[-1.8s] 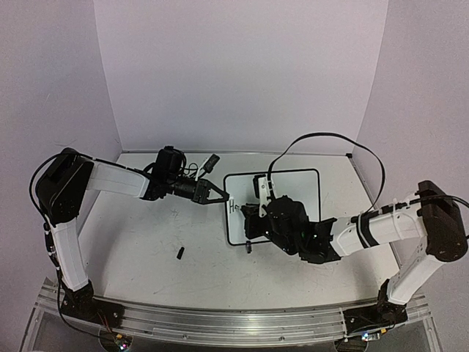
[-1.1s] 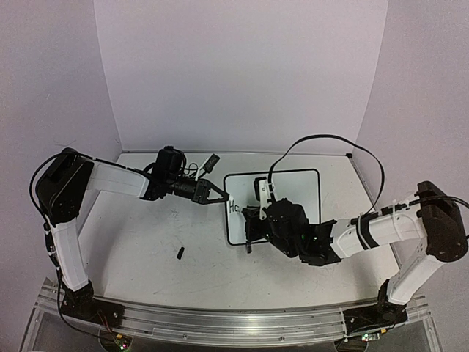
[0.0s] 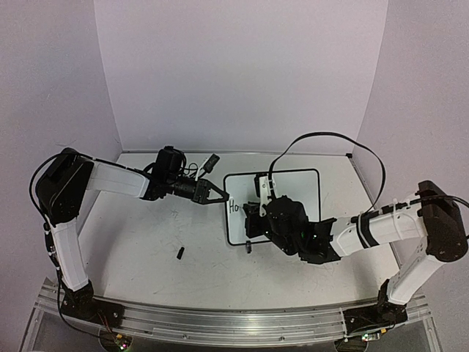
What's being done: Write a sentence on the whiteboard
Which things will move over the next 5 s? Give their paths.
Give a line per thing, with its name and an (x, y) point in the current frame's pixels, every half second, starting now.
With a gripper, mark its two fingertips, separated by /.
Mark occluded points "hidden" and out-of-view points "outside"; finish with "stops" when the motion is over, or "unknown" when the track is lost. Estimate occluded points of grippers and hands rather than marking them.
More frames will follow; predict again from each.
whiteboard marker: (253, 210) (254, 213) (256, 212) (256, 209) (255, 208) (256, 213) (255, 221) (256, 213) (257, 206) stops
right gripper: (244, 205)/(243, 210) (245, 208)/(244, 213) (247, 207)/(245, 212) (247, 204)/(245, 208) (246, 203)/(245, 208) (247, 208)/(245, 212) (246, 217)/(245, 221) (247, 209)/(246, 213) (248, 201)/(247, 205) stops

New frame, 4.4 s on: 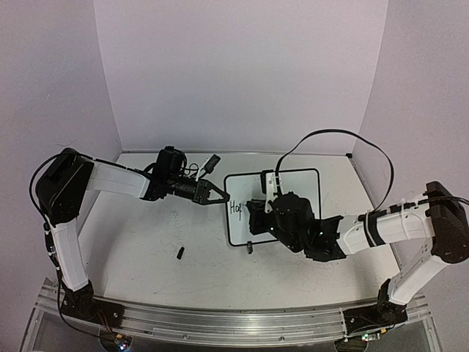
whiteboard marker: (256, 207) (255, 208) (257, 208) (259, 209) (258, 212) (261, 210) (263, 208) (262, 207) (262, 209) (261, 213) (261, 219)
right gripper: (248, 202)/(246, 206) (246, 203)/(245, 207) (248, 202)/(247, 207) (250, 204)/(249, 209) (249, 207)/(248, 211) (252, 205)/(250, 209) (254, 203)/(253, 207) (254, 202)/(252, 207) (253, 204)/(251, 209) (253, 208)/(251, 212) (252, 214)/(251, 218)

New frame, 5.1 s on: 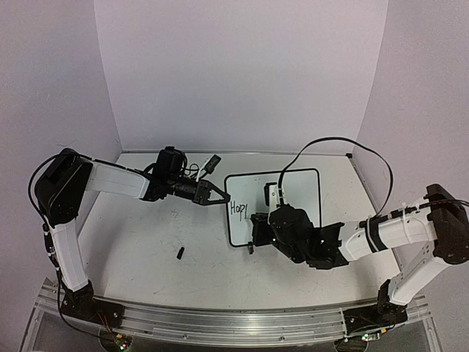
whiteboard marker: (261, 219) (261, 212) (262, 207) (262, 206) (263, 206) (264, 209) (269, 206) (278, 199) (275, 201) (272, 203) (270, 203)
right gripper: (252, 215)/(251, 219) (253, 207)/(251, 212) (253, 202)/(251, 206) (253, 201)/(252, 205) (254, 201)/(253, 205) (255, 204)/(253, 208) (261, 201)/(259, 205) (269, 193)/(268, 198) (266, 196)/(265, 200) (263, 198)/(261, 203) (261, 197)/(260, 202)

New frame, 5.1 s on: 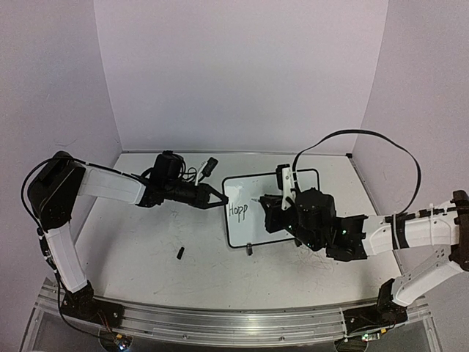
right gripper: (261, 197)/(259, 202) (258, 201)/(257, 205) (255, 200)/(254, 204) (254, 200)/(252, 204) (255, 200)/(253, 205) (256, 201)/(255, 206) stops

